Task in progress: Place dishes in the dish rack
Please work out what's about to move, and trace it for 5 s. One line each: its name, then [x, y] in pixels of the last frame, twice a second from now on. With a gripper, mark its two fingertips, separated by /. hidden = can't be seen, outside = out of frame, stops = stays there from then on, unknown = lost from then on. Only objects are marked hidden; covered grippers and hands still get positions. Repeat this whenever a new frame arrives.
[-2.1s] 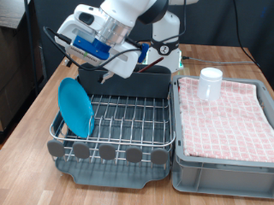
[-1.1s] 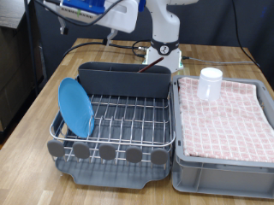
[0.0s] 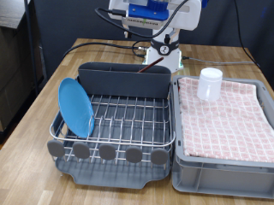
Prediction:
gripper: [129, 38]/[162, 43] [147, 37]/[179, 42] [187, 34]/[218, 41] [208, 35]/[239, 40] [213, 45]/[242, 47] [214, 52]/[243, 53] [213, 63]/[242, 66] [213, 70]/[243, 71] [208, 70]/[238, 73] [202, 76]/[230, 81] [200, 82]/[227, 87]

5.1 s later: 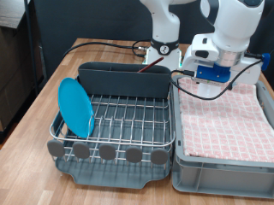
white mug: [210, 84] [210, 84] [210, 84] [210, 84] [212, 82] [214, 80] [213, 72] [208, 68] [205, 67] [200, 73] [195, 80]
gripper: [199, 82]/[226, 88] [196, 87]/[223, 93] [196, 92]/[222, 97] [203, 96]/[216, 98] [208, 97]/[211, 97] [212, 92]/[215, 93] [212, 82]/[214, 82] [206, 75]/[209, 76] [206, 74]/[209, 75] [199, 81]/[202, 82] [197, 88]/[200, 89]

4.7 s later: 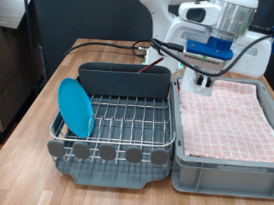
white mug: [198, 78] [193, 82] [185, 95] [178, 109] [172, 122] [169, 131] [166, 140] [163, 146] [161, 152] [158, 164] [158, 167]
gripper: [199, 86]/[202, 87] [194, 90]/[197, 91] [186, 103]/[190, 104] [178, 119]/[182, 119] [173, 133]/[176, 134] [170, 143]/[174, 144] [169, 152]/[172, 152] [163, 152]/[166, 152] [160, 163]/[164, 163] [161, 170]/[165, 170] [154, 170]/[181, 170]

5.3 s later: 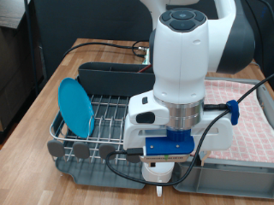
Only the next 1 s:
gripper: [154, 166]/[191, 165] [163, 151]/[204, 151] [172, 130]/[214, 131]

